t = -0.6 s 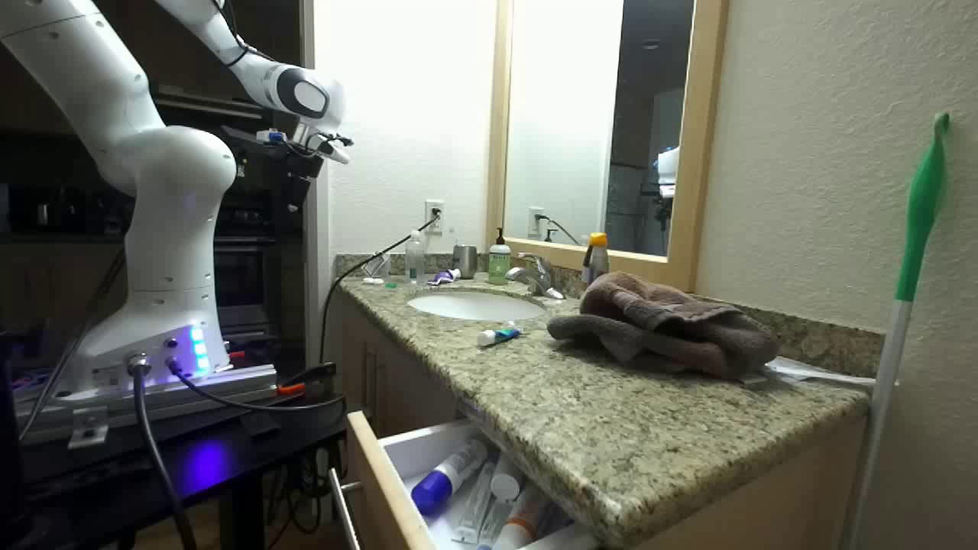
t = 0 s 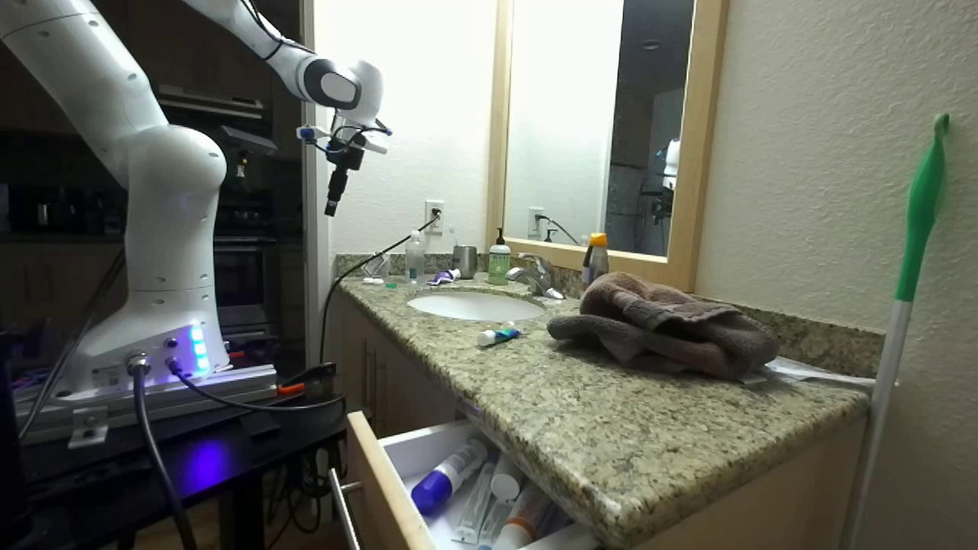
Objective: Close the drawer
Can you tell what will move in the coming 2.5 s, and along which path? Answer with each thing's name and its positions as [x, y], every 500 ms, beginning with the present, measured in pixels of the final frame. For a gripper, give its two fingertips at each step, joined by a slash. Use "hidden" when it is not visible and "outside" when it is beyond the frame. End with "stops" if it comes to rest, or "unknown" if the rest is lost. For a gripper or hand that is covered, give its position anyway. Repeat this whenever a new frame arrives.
gripper: [329, 216]/[330, 208] [378, 229]/[394, 219] [382, 236]/[405, 226] [419, 251]/[447, 237] [406, 295]/[452, 285] [381, 355]/[439, 348]

